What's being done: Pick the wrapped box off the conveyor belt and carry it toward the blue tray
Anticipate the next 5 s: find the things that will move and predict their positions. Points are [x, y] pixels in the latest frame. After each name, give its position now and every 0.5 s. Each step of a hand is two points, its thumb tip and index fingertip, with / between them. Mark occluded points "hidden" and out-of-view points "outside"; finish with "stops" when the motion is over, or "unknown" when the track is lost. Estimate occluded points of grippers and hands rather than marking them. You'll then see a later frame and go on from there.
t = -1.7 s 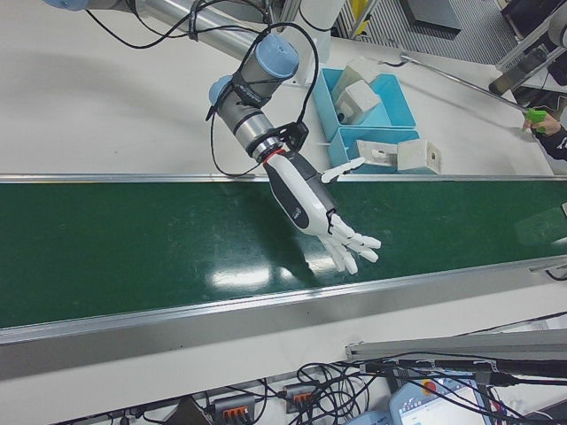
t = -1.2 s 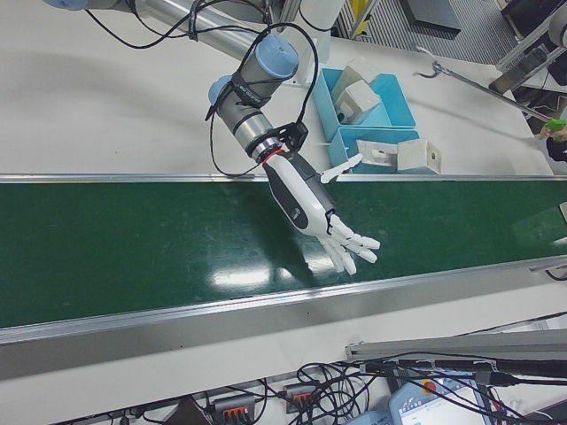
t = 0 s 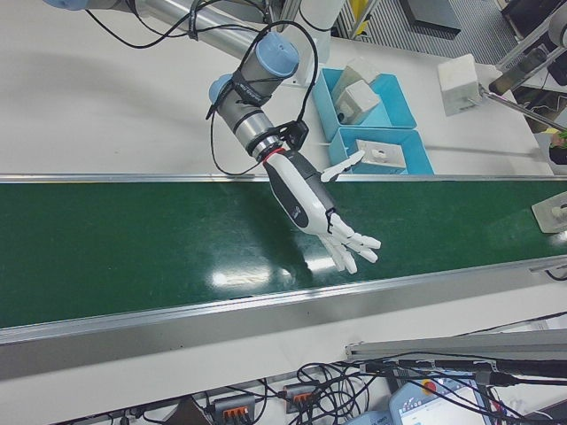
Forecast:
large plastic-wrapped box: [555, 212] [549, 211] [543, 210] [537, 209] [524, 210] [509, 210] [495, 211] [480, 211] [464, 212] [447, 213] [432, 213]
small white box: [459, 84] [433, 93] [407, 102] [382, 109] [392, 98] [392, 98] [387, 104] [381, 110] [387, 108] [397, 104] [396, 104]
reacher tool with green handle: [518, 108] [507, 105] [496, 103] [486, 100] [488, 99] [487, 99] [483, 99] [479, 100] [482, 104] [487, 110] [489, 112]
white five-fingered robot hand: [363, 152]/[381, 244] [362, 153]/[379, 245] [361, 153]/[378, 246] [361, 153]/[377, 247] [360, 153]/[376, 247] [359, 153]/[375, 247] [359, 153]/[375, 248] [358, 152]/[374, 249] [356, 157]/[370, 252] [353, 164]/[364, 257] [358, 181]/[368, 253]
human hand: [557, 135]/[551, 143] outside outside outside [553, 113]/[547, 122] outside outside outside outside [550, 123]/[543, 131] [553, 122]/[544, 130]

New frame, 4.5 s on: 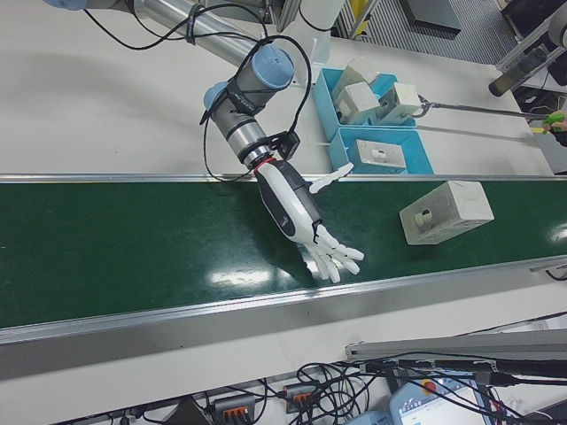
large plastic-wrapped box: [447, 213] [431, 213] [413, 214] [394, 214] [375, 215] [363, 212] [372, 201] [403, 182] [431, 163] [443, 141] [455, 119]
small white box: [398, 104] [396, 104] [391, 105] [386, 106] [380, 106] stops
reacher tool with green handle: [487, 111] [489, 112] [488, 110] [487, 108] [486, 106] [487, 100] [483, 95] [475, 91] [467, 89] [463, 89] [458, 89]
white five-fingered robot hand: [353, 165]/[363, 257] [359, 182]/[369, 252] [358, 183]/[369, 252] [357, 180]/[368, 252] [355, 177]/[367, 252] [347, 180]/[365, 247] [362, 172]/[377, 235] [401, 152]/[406, 218] [436, 132]/[434, 199] [445, 112]/[450, 171] [454, 92]/[467, 143]
human hand: [550, 123]/[543, 131] [553, 122]/[545, 130] outside outside outside outside outside outside [546, 99]/[544, 108] outside outside

